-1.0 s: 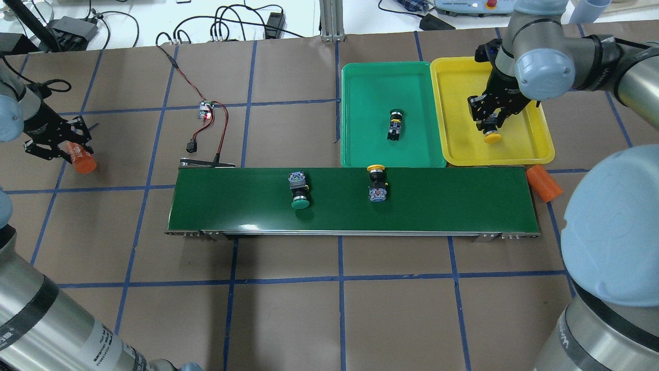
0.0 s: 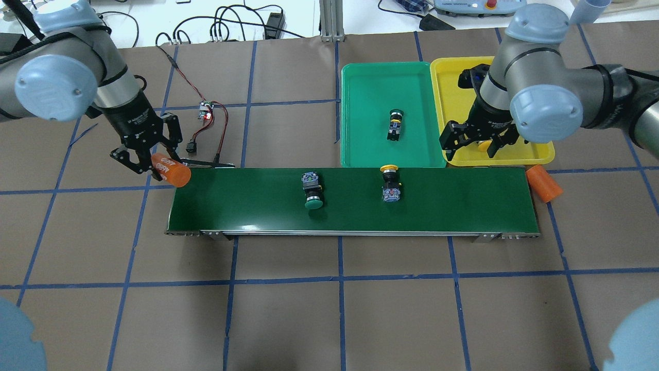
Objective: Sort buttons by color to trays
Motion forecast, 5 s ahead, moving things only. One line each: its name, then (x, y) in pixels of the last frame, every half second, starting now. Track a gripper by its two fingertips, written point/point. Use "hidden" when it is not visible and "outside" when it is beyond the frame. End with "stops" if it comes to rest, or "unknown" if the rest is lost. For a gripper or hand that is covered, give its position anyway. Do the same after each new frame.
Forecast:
orange cylinder with white lettering: (171, 170) (208, 178) (220, 184) (224, 186) (233, 189) (239, 189) (247, 190) (255, 190) (263, 190) (271, 190) (280, 190)
green push button: (312, 191) (319, 191) (328, 191) (333, 191) (343, 191) (350, 191) (359, 191) (367, 191) (376, 191) (384, 191) (393, 191)
yellow push button: (390, 183) (398, 183) (406, 183) (415, 178) (445, 152) (494, 114) (508, 117) hidden hidden hidden hidden
robot's left gripper: (160, 178)/(177, 164) (203, 188)/(216, 173) (206, 188)/(222, 168) (171, 169)/(205, 145) (157, 135)/(205, 121) (157, 120)/(205, 119) (156, 120)/(209, 118) (148, 128)/(204, 121) (158, 140)/(211, 132) (167, 152)/(217, 141) (169, 148)/(220, 136)
robot's right gripper: (449, 156)/(487, 154) (405, 173)/(445, 171) (391, 185)/(429, 182) (402, 190)/(425, 187) (438, 153)/(456, 152) (492, 114)/(508, 111) (506, 114)/(527, 110) (491, 114)/(527, 106) (459, 144)/(500, 139) (433, 179)/(475, 176) (430, 184)/(472, 180)

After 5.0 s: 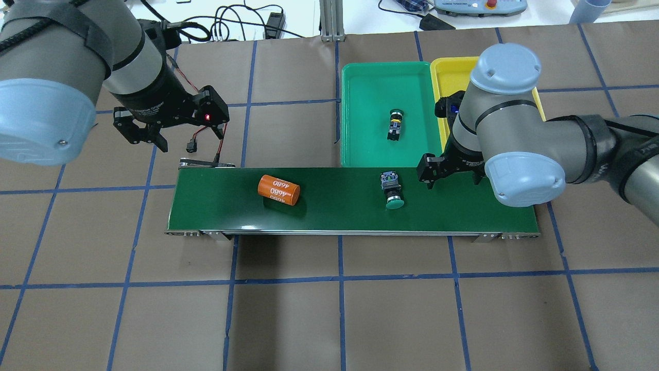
orange cylinder with white lettering: (279, 190) (286, 190) (295, 190) (303, 190) (311, 190) (318, 190) (326, 190) (333, 190) (341, 190) (347, 190) (356, 190)
green push button: (392, 191) (401, 191) (409, 191) (417, 191) (420, 178) (416, 147) (411, 116) (419, 119) (425, 123) stops
robot's left gripper: (169, 147)/(220, 135) (166, 144)/(217, 134) (162, 137)/(214, 127) (156, 133)/(209, 124) (149, 138)/(203, 132) (145, 144)/(199, 140) (143, 142)/(198, 138) (142, 143)/(198, 140) (139, 152)/(195, 149) stops
robot's right gripper: (430, 184)/(472, 180) (425, 182)/(467, 180) (407, 182)/(447, 181) (406, 188)/(441, 187) (408, 190)/(437, 189) (412, 169)/(430, 168) (403, 117)/(419, 116) (398, 110)/(429, 108) (405, 95)/(448, 93) (419, 107)/(471, 104) (422, 129)/(473, 127)

